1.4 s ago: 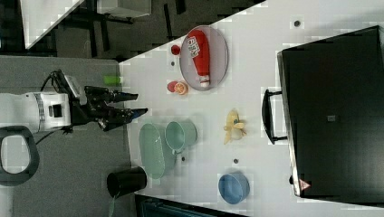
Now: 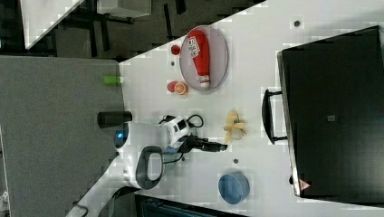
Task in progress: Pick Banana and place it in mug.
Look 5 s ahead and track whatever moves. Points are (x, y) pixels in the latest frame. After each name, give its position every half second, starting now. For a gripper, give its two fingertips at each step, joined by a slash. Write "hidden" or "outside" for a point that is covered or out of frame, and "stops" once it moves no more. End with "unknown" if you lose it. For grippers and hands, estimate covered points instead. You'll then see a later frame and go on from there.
yellow peeled toy banana: (235, 126) (235, 126) (234, 128) (225, 131) (195, 135) (165, 139) (144, 141) (147, 141) (156, 139) (170, 137) (177, 136)
black robot gripper: (221, 146)/(227, 147) (232, 134)/(237, 134) (236, 131)/(240, 131) (227, 134)/(230, 136) (196, 137)/(199, 140) (166, 141)/(169, 144) (144, 143)/(146, 147) (147, 141)/(149, 146) (151, 138)/(156, 145) (157, 133)/(168, 143) (150, 126)/(164, 139)

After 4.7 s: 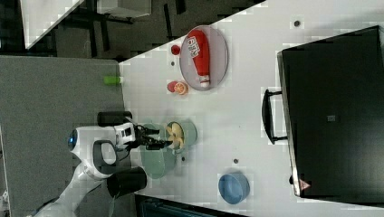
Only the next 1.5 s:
black robot gripper: (160, 131)/(173, 143) (143, 122)/(157, 136) (131, 117)/(144, 136) (127, 117)/(134, 147)

